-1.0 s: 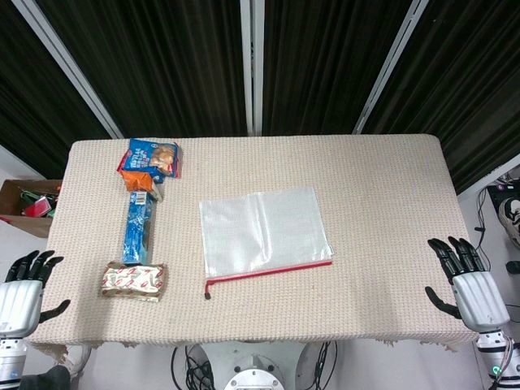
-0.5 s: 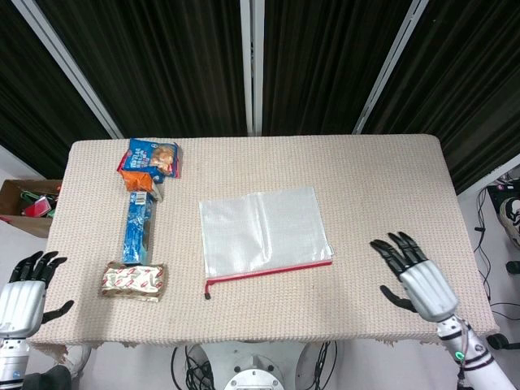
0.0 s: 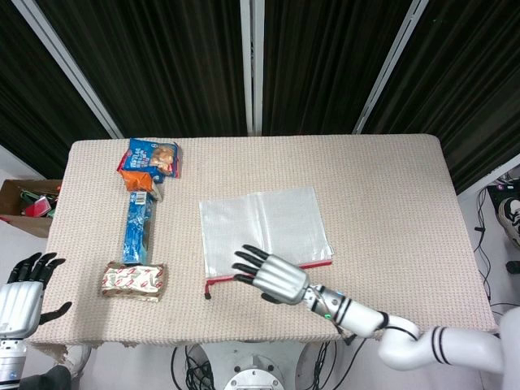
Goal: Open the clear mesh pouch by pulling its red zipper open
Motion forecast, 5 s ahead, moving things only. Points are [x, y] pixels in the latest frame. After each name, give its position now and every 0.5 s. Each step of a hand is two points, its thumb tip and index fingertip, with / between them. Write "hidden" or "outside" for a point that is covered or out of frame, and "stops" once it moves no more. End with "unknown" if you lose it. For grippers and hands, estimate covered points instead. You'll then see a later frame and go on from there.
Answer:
left robot hand: [71, 303]/[65, 259] [66, 303]/[60, 259] [66, 302]/[58, 259] [65, 302]/[58, 259] [72, 300]/[67, 258] [117, 289]/[120, 247] [178, 279]/[186, 238] [213, 278]/[218, 239] [222, 270]/[224, 242] [225, 268]/[226, 246] [222, 267]/[223, 249]
right robot hand: [262, 296]/[233, 277] [216, 296]/[195, 282] [203, 297]/[187, 285] [201, 297]/[188, 286] [200, 294]/[186, 283] [208, 286]/[196, 275] [218, 280]/[206, 271] [219, 276]/[208, 265] [221, 271]/[210, 261] stops

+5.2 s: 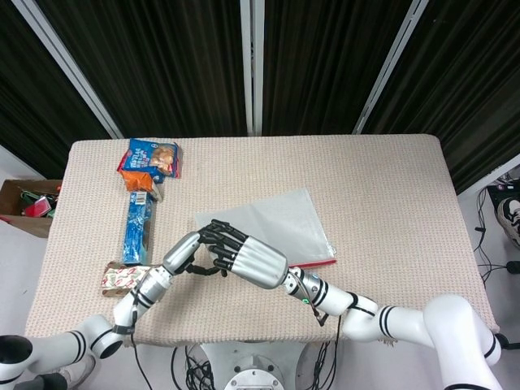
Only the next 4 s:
clear mesh pouch with red zipper: [266, 232] [262, 232] [258, 231] [257, 229] [255, 226] [251, 222] [251, 221] [254, 222] [263, 227]
left robot hand: [220, 267]/[221, 250] [219, 262]/[215, 257] [218, 259]/[212, 256] [214, 255]/[208, 251] [206, 247]/[200, 242] [195, 240]/[189, 234] [192, 242]/[189, 235] [193, 247]/[197, 236] [160, 256]/[167, 218]
right robot hand: [224, 274]/[214, 263] [232, 273]/[223, 263] [238, 270]/[231, 259] [246, 269]/[238, 258] [265, 265]/[257, 255] [304, 259]/[298, 248] [335, 257]/[329, 245] [342, 261]/[336, 249] [362, 268]/[343, 225]

